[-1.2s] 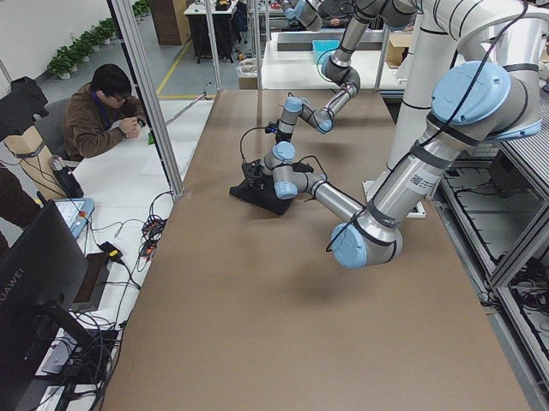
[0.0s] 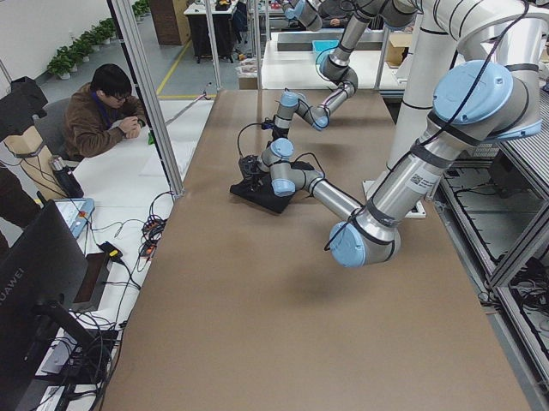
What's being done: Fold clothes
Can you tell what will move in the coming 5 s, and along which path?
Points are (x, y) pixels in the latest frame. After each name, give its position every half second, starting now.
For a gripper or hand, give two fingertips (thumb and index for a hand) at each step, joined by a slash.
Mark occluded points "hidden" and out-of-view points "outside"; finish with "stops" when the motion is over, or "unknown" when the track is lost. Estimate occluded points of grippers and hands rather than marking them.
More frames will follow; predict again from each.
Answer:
left gripper: (253, 190)/(257, 187) (249, 205)/(253, 203) (249, 208)/(253, 206) (250, 208)/(254, 206) (249, 207)/(253, 206) (249, 206)/(253, 205) (249, 206)/(253, 204) (249, 205)/(254, 203) (247, 209)/(252, 208) (234, 236)/(240, 237) (220, 264)/(228, 266)
right gripper: (274, 157)/(278, 158) (269, 165)/(274, 165) (259, 168)/(263, 168) (248, 169)/(251, 170) (245, 169)/(249, 170) (244, 168)/(247, 169) (248, 166)/(251, 167) (252, 165)/(256, 166) (255, 160)/(259, 161) (253, 138)/(256, 139) (251, 117)/(254, 117)
hand on the left: (136, 119)/(138, 124) (136, 119)/(138, 124) (136, 119)/(138, 124) (136, 120)/(139, 124) (136, 120)/(139, 124) (136, 120)/(139, 124) (121, 109)/(125, 110) (107, 98)/(112, 97) (96, 89)/(102, 86) (108, 90)/(114, 86) (120, 90)/(126, 86)

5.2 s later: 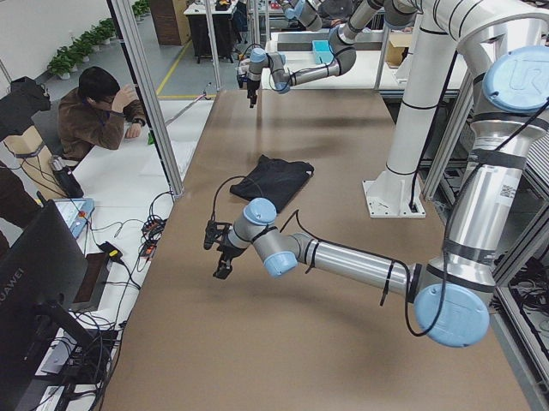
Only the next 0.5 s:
left gripper: (214, 276)/(223, 279) (207, 343)/(215, 346)
right gripper: (250, 107)/(253, 108) (256, 94)/(260, 94)
hand on the left: (125, 91)/(131, 86) (98, 91)/(101, 86)

